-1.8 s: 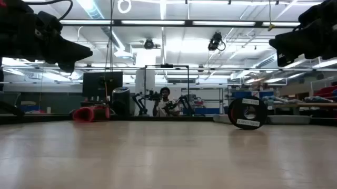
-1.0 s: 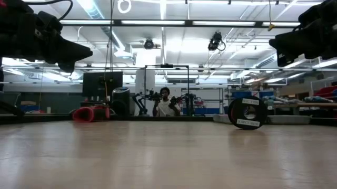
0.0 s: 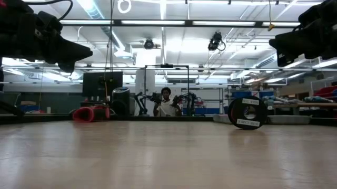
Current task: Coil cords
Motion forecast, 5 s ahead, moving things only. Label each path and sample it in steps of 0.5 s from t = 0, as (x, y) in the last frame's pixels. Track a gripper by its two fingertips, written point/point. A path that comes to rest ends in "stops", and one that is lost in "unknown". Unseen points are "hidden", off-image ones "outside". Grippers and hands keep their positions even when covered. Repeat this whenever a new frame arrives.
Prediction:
black spool with white labels: (247, 113) (247, 113) (247, 113) (247, 113) (247, 113) (247, 113) (247, 113) (247, 113) (247, 113) (245, 113) (235, 113)
robot's left gripper: (91, 54)/(89, 51) (91, 54)/(89, 51) (91, 54)/(89, 51) (92, 52)/(89, 49) (92, 52)/(89, 49) (94, 49)/(93, 46) (100, 46)/(99, 42) (116, 35)/(116, 32) (144, 44)/(143, 41) (172, 55)/(172, 52) (182, 69)/(182, 66)
robot's right gripper: (275, 40)/(270, 43) (275, 40)/(270, 43) (275, 40)/(270, 43) (275, 40)/(270, 43) (275, 40)/(270, 43) (268, 41)/(264, 45) (259, 62)/(257, 65) (253, 78)/(250, 80) (259, 97)/(255, 98) (257, 104)/(254, 105) (248, 109)/(245, 109)

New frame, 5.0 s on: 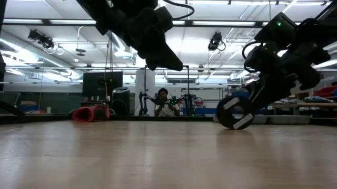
black spool with white labels: (235, 113) (210, 112) (204, 112) (200, 112) (201, 112) (202, 112) (204, 96) (206, 75) (206, 56) (204, 38) (203, 21)
thin red wire: hidden hidden hidden (189, 127) (188, 124) (187, 122) (189, 103) (191, 80) (191, 59) (189, 40) (187, 21)
robot's left gripper: (182, 69)/(182, 66) (182, 71)/(182, 68) (168, 85)/(168, 82) (167, 85)/(167, 83) (167, 86)/(166, 83) (167, 85)/(167, 83) (170, 84)/(170, 82) (179, 52)/(180, 50) (177, 38)/(178, 36) (178, 33)/(180, 33) (180, 21)/(182, 24)
robot's right gripper: (248, 109)/(245, 109) (236, 101)/(233, 102) (213, 98)/(210, 99) (211, 103)/(209, 104) (211, 106)/(208, 107) (210, 106)/(208, 107) (208, 107)/(208, 107) (210, 75)/(210, 75) (218, 46)/(218, 46) (214, 29)/(214, 29) (214, 20)/(214, 20)

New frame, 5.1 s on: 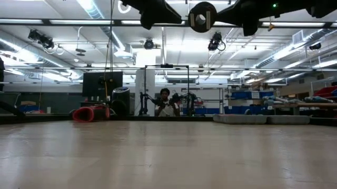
black spool with white labels: (203, 17) (200, 16) (197, 14) (196, 14) (196, 13) (195, 13) (195, 15) (191, 23) (187, 29) (185, 24) (188, 32)
thin red wire: (186, 17) hidden hidden hidden hidden hidden (183, 6) (190, 11) (196, 14) hidden hidden
robot's left gripper: (181, 18)/(182, 21) (183, 8)/(184, 12) (184, 3)/(186, 7) (184, 6)/(185, 10) (183, 7)/(184, 9) (184, 9)/(184, 10) (185, 6)/(185, 6) outside (200, 6)/(200, 6) (197, 30)/(197, 30) (174, 50)/(174, 50)
robot's right gripper: (213, 17)/(213, 17) (213, 13)/(213, 13) (209, 14)/(209, 14) (207, 13)/(207, 13) (207, 13)/(207, 13) (206, 12)/(206, 12) (207, 15)/(207, 15) (206, 20)/(206, 20) (194, 29)/(194, 29) (195, 23)/(195, 23) (197, 23)/(197, 23)

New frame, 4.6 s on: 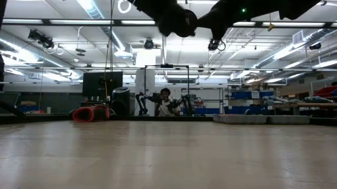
black spool with white labels: (184, 24) (189, 34) (194, 45) (192, 32) (192, 19) (200, 20) (210, 57) (211, 62) (207, 45) (204, 38) (203, 43)
thin red wire: hidden hidden (185, 32) (183, 41) (181, 46) (174, 40) (189, 43) (199, 34) (199, 18) (194, 23) (191, 44)
robot's left gripper: (193, 35)/(193, 35) (172, 47)/(172, 47) (179, 26)/(179, 26) (190, 32)/(190, 32) (170, 65)/(170, 65) (161, 64)/(161, 64) (172, 43)/(172, 43) (183, 16)/(183, 16) (187, 0)/(187, 0) (178, 13)/(178, 13) (171, 35)/(171, 35)
robot's right gripper: (195, 23)/(195, 23) (199, 27)/(199, 27) (204, 42)/(204, 42) (202, 29)/(202, 29) (202, 19)/(202, 19) (211, 21)/(211, 21) (220, 56)/(220, 56) (220, 63)/(220, 63) (215, 43)/(215, 43) (212, 36)/(212, 36) (213, 39)/(213, 39)

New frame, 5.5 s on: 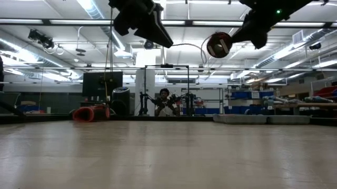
black spool with white labels: (220, 45) (227, 47) (203, 34) (196, 26) (194, 21) (191, 23) (188, 30) (185, 36) (191, 30) (193, 26) (193, 29)
thin red wire: (197, 48) (211, 59) (208, 57) (212, 67) (201, 35) (185, 34) (170, 61) (156, 85) (177, 87) (176, 85) (175, 85)
robot's left gripper: (172, 44)/(170, 46) (179, 33)/(179, 35) (187, 20)/(187, 23) (182, 26)/(182, 30) (183, 26)/(183, 28) (184, 25)/(184, 25) (180, 33)/(180, 33) (177, 40)/(177, 40) (182, 35)/(182, 35) (185, 32)/(185, 32) (183, 31)/(182, 32)
robot's right gripper: (230, 41)/(230, 41) (236, 42)/(236, 42) (212, 31)/(212, 31) (205, 25)/(205, 25) (204, 19)/(204, 19) (204, 22)/(204, 20) (207, 29)/(207, 26) (206, 32)/(206, 30) (203, 25)/(203, 24) stops

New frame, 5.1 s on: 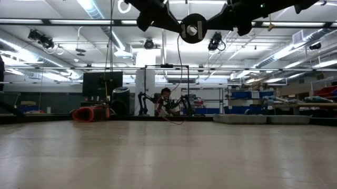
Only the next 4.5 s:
black spool with white labels: (193, 29) (202, 24) (202, 24) (202, 25) (201, 24) (201, 23) (203, 31) (196, 38) (193, 32) (201, 40)
thin red wire: (175, 85) (183, 86) (185, 85) (186, 85) (184, 85) (182, 85) (187, 67) (202, 58) (196, 79) (169, 74)
robot's left gripper: (181, 29)/(181, 30) (179, 29)/(180, 29) (184, 40)/(186, 40) (186, 43)/(189, 42) (189, 37)/(192, 36) (187, 42)/(187, 42) (186, 31)/(186, 31) (197, 16)/(197, 16) (198, 46)/(198, 46) (164, 53)/(164, 53)
robot's right gripper: (203, 27)/(203, 27) (211, 22)/(211, 22) (211, 21)/(211, 21) (210, 22)/(210, 22) (209, 19)/(209, 19) (209, 20)/(209, 20) (211, 28)/(211, 28) (205, 34)/(205, 34) (200, 31)/(200, 31) (209, 29)/(209, 29)

